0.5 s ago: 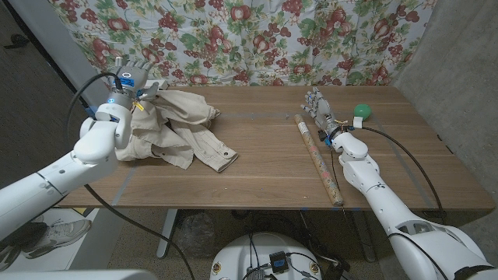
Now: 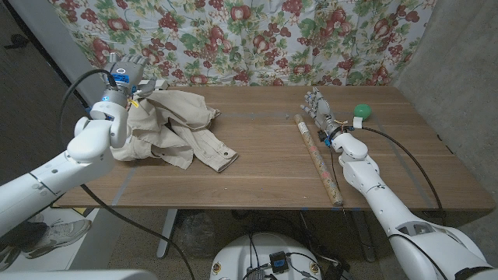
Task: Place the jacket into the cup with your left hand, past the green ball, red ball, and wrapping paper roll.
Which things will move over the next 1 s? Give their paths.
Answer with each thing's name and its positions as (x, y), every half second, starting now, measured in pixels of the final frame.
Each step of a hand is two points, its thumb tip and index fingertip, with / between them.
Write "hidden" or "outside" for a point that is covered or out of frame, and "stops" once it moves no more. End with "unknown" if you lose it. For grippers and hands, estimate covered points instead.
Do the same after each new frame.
left robot hand: (155, 79)/(149, 58) (153, 72)/(146, 51) (154, 67)/(146, 45)

